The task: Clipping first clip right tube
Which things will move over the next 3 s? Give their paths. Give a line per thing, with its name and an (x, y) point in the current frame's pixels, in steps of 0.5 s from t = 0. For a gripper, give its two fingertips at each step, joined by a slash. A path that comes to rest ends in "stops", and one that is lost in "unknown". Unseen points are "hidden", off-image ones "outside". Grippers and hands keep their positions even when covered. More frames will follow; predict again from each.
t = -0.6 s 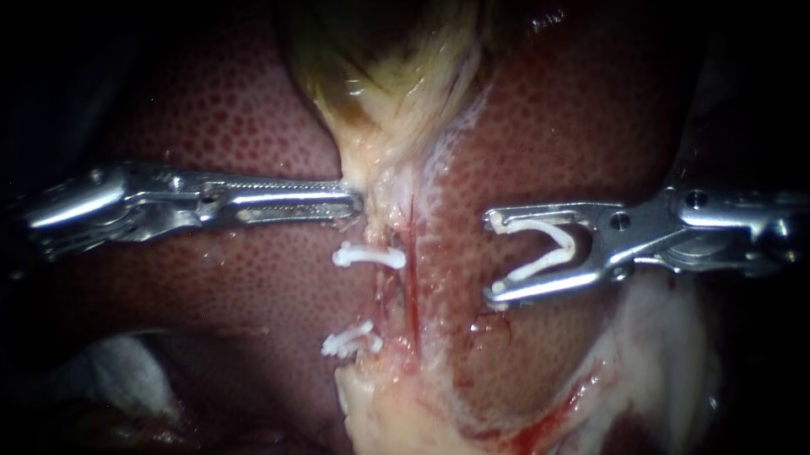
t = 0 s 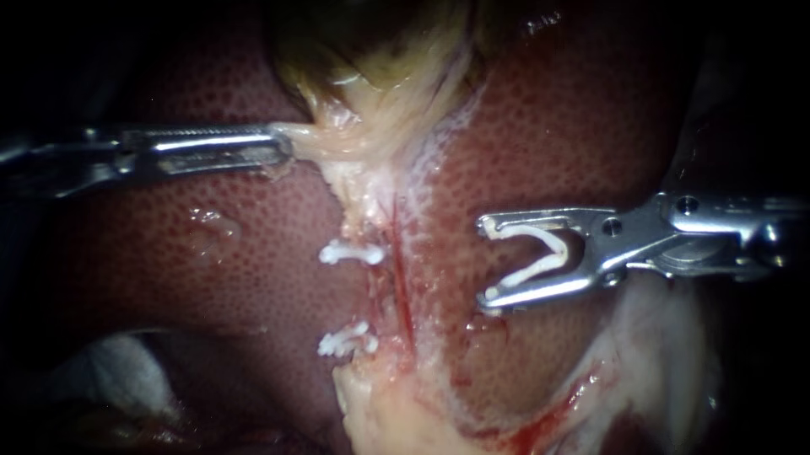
white surgical clip: (526, 259) (483, 277) (439, 294) (414, 310) (395, 332) stops
left gripper: (290, 134)/(291, 150) (277, 128)/(279, 147) (263, 123)/(267, 143) stops
right gripper: (480, 225)/(480, 305) (442, 246)/(438, 319) (404, 268)/(396, 334) (391, 287)/(375, 343) (368, 311)/(357, 367) (366, 321)/(358, 356) (363, 331)/(358, 346)

